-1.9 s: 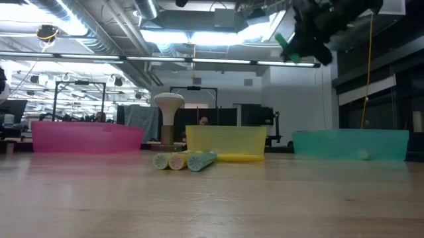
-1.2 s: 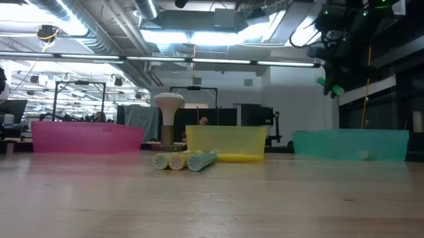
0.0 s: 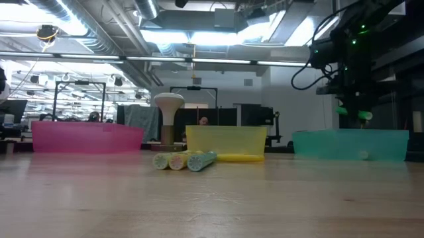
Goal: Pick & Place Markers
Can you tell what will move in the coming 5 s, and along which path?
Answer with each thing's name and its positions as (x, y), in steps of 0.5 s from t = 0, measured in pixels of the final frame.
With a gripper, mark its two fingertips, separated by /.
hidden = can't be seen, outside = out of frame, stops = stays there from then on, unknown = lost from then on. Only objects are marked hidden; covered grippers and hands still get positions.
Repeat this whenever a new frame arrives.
green marker: (354, 113) (353, 139) (353, 154) stops
robot's left gripper: outside outside outside outside (206, 3)/outside (203, 20)/outside (178, 66)/(202, 47) (168, 109)/(197, 96) (154, 136)/(183, 129) (151, 136)/(179, 132) (159, 139)/(186, 135)
robot's right gripper: (355, 123)/(361, 123) (352, 124)/(361, 123) (329, 117)/(338, 119) (306, 73)/(310, 78) (302, 2)/(302, 11) outside/(299, 3) outside/(299, 4) outside/(303, 8) stops

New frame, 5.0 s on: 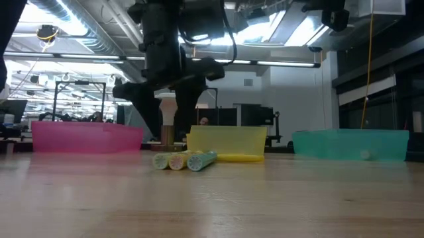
pale yellow-green marker: (168, 160) (168, 160) (168, 160) (164, 159) (157, 156) (149, 151) (141, 146) hidden hidden hidden hidden
robot's left gripper: (159, 139)/(186, 135) (161, 154)/(188, 150) (162, 153)/(188, 150) (160, 163)/(186, 162) (159, 165)/(177, 165) (165, 165)/(171, 165) (170, 151)/(176, 150) (210, 84)/(214, 81) outside outside outside
robot's right gripper: (302, 2)/(302, 10) (302, 2)/(302, 10) (302, 2)/(302, 10) (302, 2)/(302, 10) (302, 1)/(302, 10) (301, 4)/(301, 12) (301, 4)/(301, 12) (301, 4)/(301, 12) outside/(296, 4) outside outside

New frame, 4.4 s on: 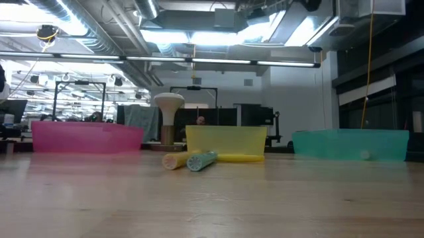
pale yellow-green marker: hidden hidden hidden hidden hidden hidden hidden hidden (306, 22) (310, 54) (332, 90)
robot's right gripper: outside outside outside outside outside outside outside outside (293, 32)/(294, 36) (296, 61)/(298, 63) (324, 107)/(328, 108)

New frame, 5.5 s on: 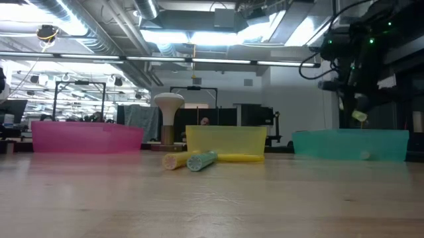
pale yellow-green marker: (353, 112) (360, 155) stops
orange-yellow marker: (180, 160) (180, 160) (180, 160) (180, 160) (180, 160) (180, 160) (180, 160) (180, 160) (180, 160) (170, 159) (175, 137)
robot's left gripper: outside outside outside outside (213, 51)/(231, 27) (187, 118)/(214, 105) (159, 141)/(187, 135) (180, 136)/(198, 131) (181, 156)/(198, 153) (169, 172)/(183, 171) (172, 168)/(177, 167)
robot's right gripper: (347, 123)/(352, 124) (337, 125)/(355, 129) (304, 108)/(320, 119) (270, 52)/(276, 71) (282, 3)/(281, 26) (284, 19)/(285, 41) (285, 24)/(287, 46) stops

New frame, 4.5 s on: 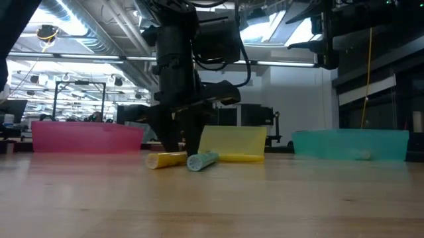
orange-yellow marker: (170, 159) (175, 137) (194, 90) hidden hidden hidden hidden hidden (288, 5) (301, 19) (324, 50)
robot's left gripper: (169, 172)/(183, 171) (172, 168)/(177, 167) (203, 94)/(207, 91) (248, 5)/outside outside outside outside outside outside outside (227, 13)/outside
robot's right gripper: (285, 25)/(287, 47) (285, 25)/(287, 47) (284, 14)/(284, 36) outside/(281, 9) outside/(274, 0) outside outside outside outside (287, 16)/(288, 22) (314, 64)/(317, 67)

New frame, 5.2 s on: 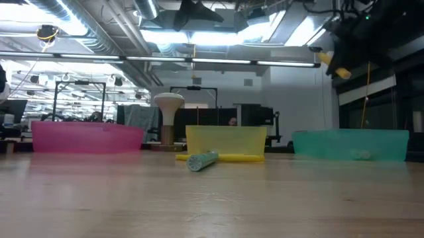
orange-yellow marker: (334, 65) (341, 84) (344, 129) (335, 153) (319, 152) (310, 152) (312, 152) stops
robot's left gripper: (224, 19)/(232, 2) (224, 26)/(233, 10) (224, 26)/(233, 10) (225, 25)/(233, 8) (220, 25)/(230, 6) (218, 21)/(231, 1) outside (249, 26)/(264, 1) (226, 95)/(249, 77) (187, 116)/(211, 106) (195, 130)/(221, 119)
robot's right gripper: (327, 76)/(330, 78) (340, 96)/(344, 96) (338, 103)/(351, 103) (332, 102)/(347, 104) (303, 74)/(312, 85) (299, 37)/(304, 53) (302, 31)/(307, 48) (302, 31)/(307, 47) (303, 32)/(307, 48) (305, 36)/(310, 52) (305, 37)/(310, 52)

